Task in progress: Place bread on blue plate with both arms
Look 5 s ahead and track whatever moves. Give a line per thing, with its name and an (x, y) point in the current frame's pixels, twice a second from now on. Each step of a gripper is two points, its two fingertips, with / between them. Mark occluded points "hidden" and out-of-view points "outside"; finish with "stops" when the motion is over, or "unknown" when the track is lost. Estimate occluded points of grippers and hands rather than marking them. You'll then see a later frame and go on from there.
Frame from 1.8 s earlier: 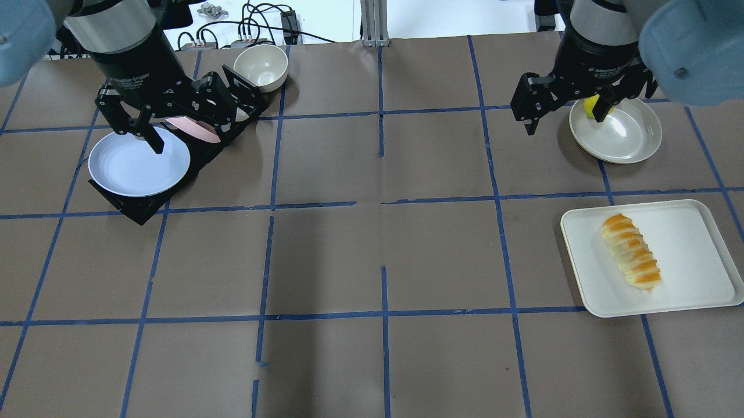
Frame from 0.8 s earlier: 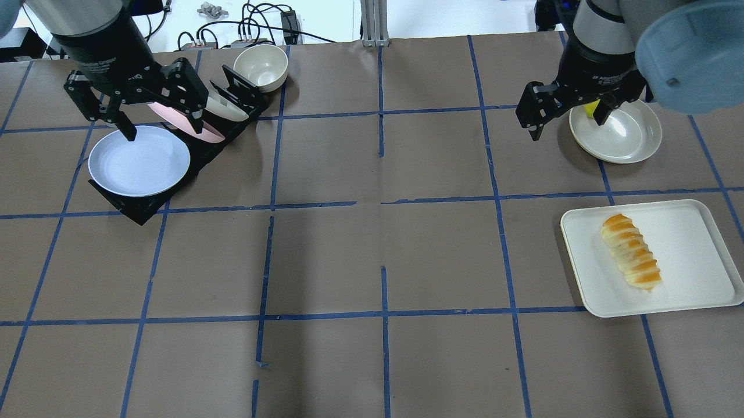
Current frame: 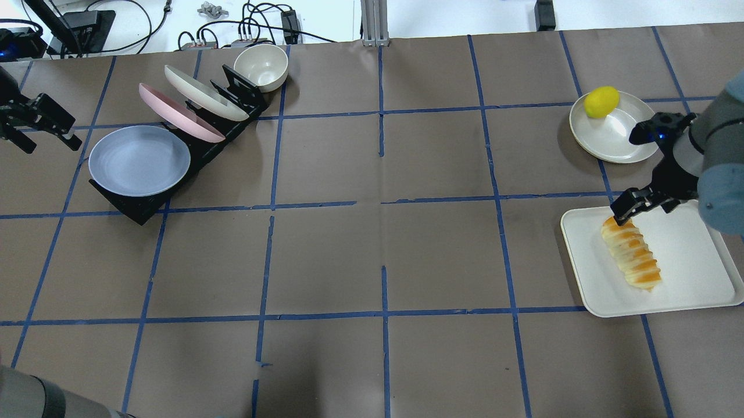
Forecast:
blue plate: (139, 161) (139, 161) (139, 161) (139, 161) (128, 159) (121, 158) (146, 170) (231, 181) (328, 182) (365, 184) (371, 189)
golden bread roll: (631, 251) (631, 251) (631, 251) (629, 252) (641, 236) (660, 209) (682, 171) (620, 137) (522, 134) (467, 138) (434, 139)
robot's left gripper: (35, 151)/(78, 148) (63, 165)/(96, 164) (86, 164)/(114, 163) (97, 159)/(103, 159) (90, 153)/(92, 152) (72, 145)/(73, 145) (101, 158)/(103, 158) (209, 171)/(211, 171) (297, 169)/(300, 169) (332, 173)/(335, 173) (323, 165)/(345, 166)
robot's right gripper: (618, 220)/(662, 209) (615, 247)/(656, 240) (612, 255)/(652, 250) (615, 260)/(643, 256) (632, 250)/(639, 249) (659, 217)/(668, 215) (688, 172)/(699, 170) (587, 143)/(598, 141) (504, 142)/(514, 139) (469, 150)/(478, 147) (440, 142)/(447, 140)

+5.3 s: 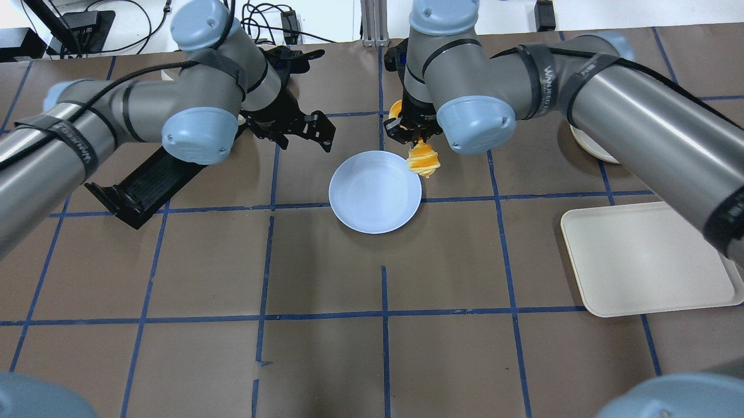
golden bread roll: (414, 139) (379, 147) (363, 164) (371, 177) (379, 186) (386, 188) stops
robot's left gripper: (289, 146)/(329, 148) (222, 140)/(272, 146) (188, 134)/(243, 136) (166, 142)/(223, 141) (167, 145)/(223, 146) (167, 143)/(223, 143) stops
robot's right gripper: (414, 145)/(420, 144) (371, 159)/(376, 157) (365, 172)/(370, 170) (374, 188)/(379, 186) (379, 193)/(383, 191) (370, 195)/(401, 181) (378, 154)/(417, 139) (450, 77)/(497, 72) (486, 32)/(541, 28) (508, 111)/(567, 104) (514, 139)/(574, 132)

